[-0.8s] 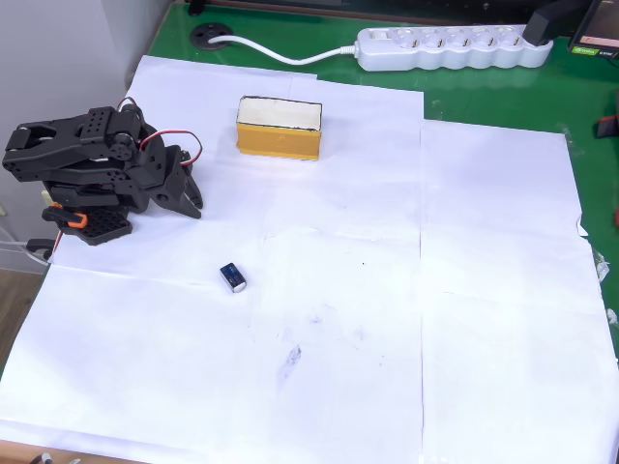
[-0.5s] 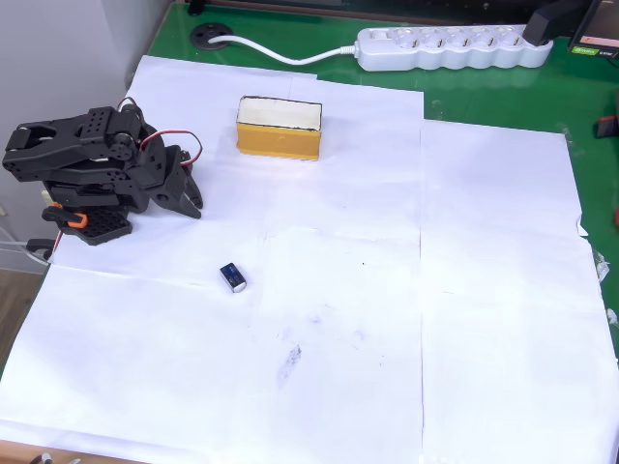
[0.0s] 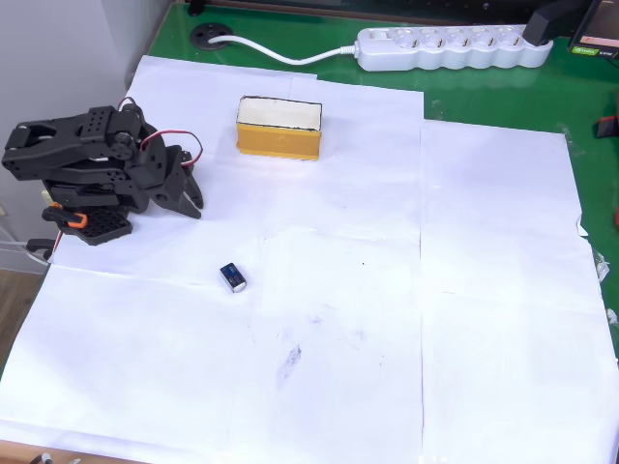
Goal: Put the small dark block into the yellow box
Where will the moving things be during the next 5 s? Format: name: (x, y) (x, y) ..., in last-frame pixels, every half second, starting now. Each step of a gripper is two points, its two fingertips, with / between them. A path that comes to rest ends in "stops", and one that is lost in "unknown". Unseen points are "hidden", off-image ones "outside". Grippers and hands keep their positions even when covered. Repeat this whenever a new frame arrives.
small dark block: (233, 277) (233, 277) (233, 277) (233, 277) (233, 277) (233, 279) (241, 245) (254, 188) (265, 120) (280, 78) (284, 108)
black robot gripper: (199, 218)/(202, 208) (208, 225)/(221, 211) (216, 261)/(239, 237) (220, 290)/(245, 259) (219, 294)/(242, 264) (224, 293)/(240, 271) (235, 258)/(248, 242) (249, 202)/(262, 185) (262, 134)/(273, 117) (279, 92)/(284, 75) (284, 121)/(287, 104)

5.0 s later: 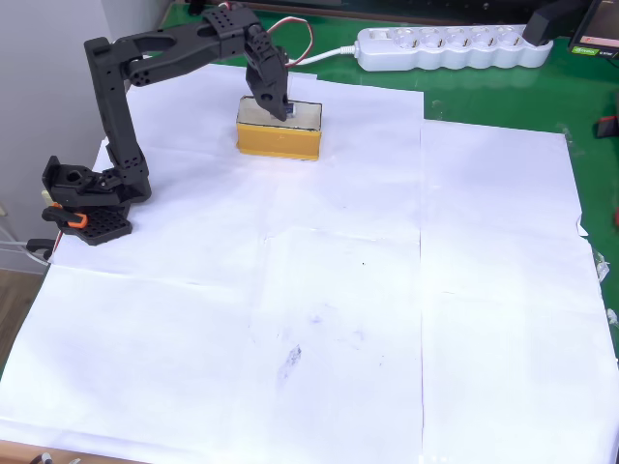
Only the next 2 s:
black robot gripper: (284, 121)/(287, 104) (281, 121)/(283, 93) (248, 150)/(250, 128) (214, 179)/(216, 164) (193, 196)/(196, 186)

